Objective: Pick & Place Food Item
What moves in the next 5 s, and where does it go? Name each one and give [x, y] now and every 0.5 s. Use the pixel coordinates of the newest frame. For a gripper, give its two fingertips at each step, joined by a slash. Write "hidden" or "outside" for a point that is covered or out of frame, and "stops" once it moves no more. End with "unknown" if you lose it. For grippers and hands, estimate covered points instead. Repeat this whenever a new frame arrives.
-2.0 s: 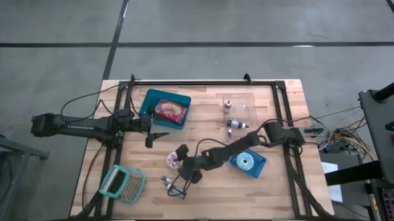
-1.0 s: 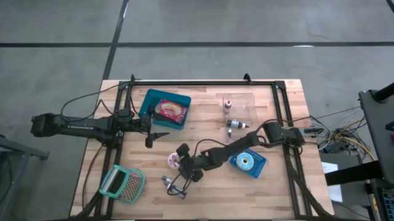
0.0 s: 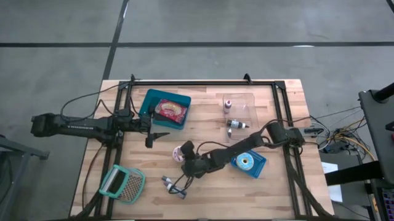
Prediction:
pink frosted donut: [180, 154] [188, 153] [195, 151] [212, 150] [226, 150] [235, 153] [243, 156] [248, 158] stops
robot's right gripper: [183, 157]/[183, 157] [187, 155]/[187, 155] [197, 155]/[197, 155] [211, 153]/[211, 152] [228, 155]/[228, 155] [243, 160]/[243, 159] [245, 162]/[245, 162] [250, 164]/[250, 163] [250, 168]/[250, 160] [248, 171]/[248, 162] [234, 181]/[234, 171]

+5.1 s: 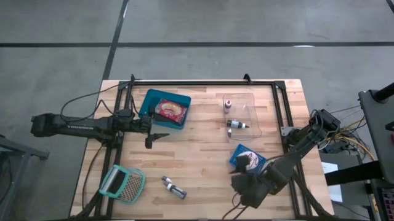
large dark bottle with white cap: [175, 190] [175, 190] [175, 190] [175, 190] [175, 190] [175, 190] [176, 191] [175, 192] [176, 194] [181, 184] [188, 166]
robot's right gripper: [231, 183]/[230, 173] [213, 194]/[210, 184] [198, 196]/[195, 186] [186, 198]/[184, 189] [180, 199]/[179, 189] [181, 198]/[180, 188] [180, 198]/[180, 188] [180, 197]/[180, 188] [182, 198]/[181, 193] [186, 192]/[185, 186] [191, 170]/[191, 165]

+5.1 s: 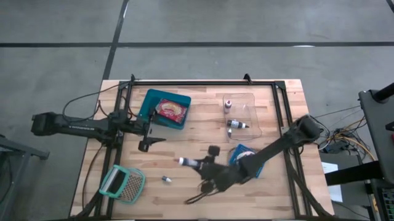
large dark bottle with white cap: [190, 163] [201, 150] [213, 138] [212, 136] [212, 135] [212, 134] [212, 134] [212, 136] [212, 137] [212, 138] hidden
robot's left gripper: [170, 127]/[167, 140] [180, 126]/[176, 140] [208, 130]/[203, 143] [216, 131]/[211, 144] [219, 130]/[215, 142] [219, 135]/[217, 139] [219, 135]/[217, 139] [218, 136]/[217, 140] stops
robot's right gripper: [192, 167]/[193, 161] [205, 147]/[206, 142] [211, 142]/[212, 137] [210, 141]/[211, 135] [210, 140]/[211, 134] [210, 139]/[211, 134] [209, 141]/[211, 132] [212, 146]/[214, 137] [222, 141]/[223, 131] [216, 138]/[216, 129] [213, 141]/[213, 132]

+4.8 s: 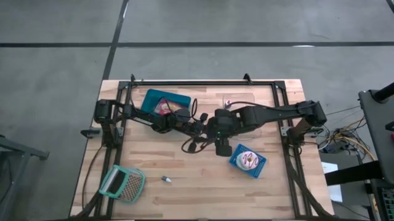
robot's left gripper: [216, 138]/[215, 142] [216, 138]/[215, 142] [216, 138]/[215, 142] [216, 138]/[214, 142] [216, 138]/[214, 142] [216, 139]/[214, 142] [216, 139]/[214, 142] [217, 136]/[212, 149] [214, 138]/[207, 151] [207, 135]/[201, 148] [202, 132]/[197, 146]
robot's right gripper: [213, 141]/[213, 132] [213, 140]/[213, 132] [212, 140]/[211, 135] [212, 141]/[212, 137] [213, 141]/[212, 137] [212, 142]/[212, 137] [212, 142]/[212, 137] [213, 143]/[213, 138] [217, 141]/[217, 137] [222, 131]/[222, 127] [233, 106]/[234, 102]

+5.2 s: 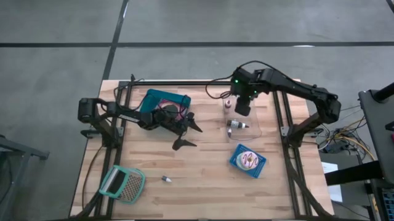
robot's left gripper: [202, 132]/[197, 146] [204, 130]/[199, 144] [205, 129]/[200, 143] [206, 129]/[200, 143] [206, 128]/[200, 143] [206, 128]/[200, 143] [206, 128]/[200, 142] [206, 128]/[200, 142] [206, 128]/[200, 142] [198, 129]/[192, 144] [181, 139]/[175, 153]
robot's right gripper: [238, 102]/[239, 99] [239, 105]/[240, 101] [240, 105]/[241, 102] [240, 107]/[241, 104] [239, 107]/[239, 104] [239, 107]/[240, 104] [240, 110]/[241, 103] [240, 109]/[242, 102] [239, 103]/[241, 96] [225, 109]/[225, 100] [214, 132]/[212, 122]

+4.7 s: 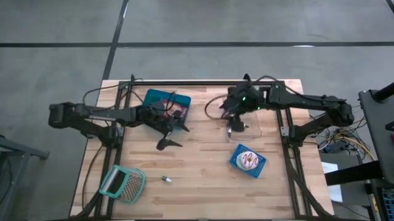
small dark bottle with white cap: [166, 179] [166, 179] [166, 179] [166, 179] [166, 179] [166, 179] [167, 179] [167, 179] [167, 177] [169, 176] [175, 173]
robot's left gripper: [190, 132]/[183, 146] [176, 147]/[170, 161] [167, 161]/[161, 175] [165, 170]/[160, 185] [168, 172]/[164, 187] [167, 173]/[163, 185] [165, 174]/[163, 183] [165, 175]/[163, 179] [165, 175]/[164, 177] [166, 174]/[166, 176] [174, 172]/[173, 174]
robot's right gripper: [221, 117]/[220, 108] [212, 139]/[210, 130] [213, 151]/[211, 141] [215, 154]/[214, 144] stops

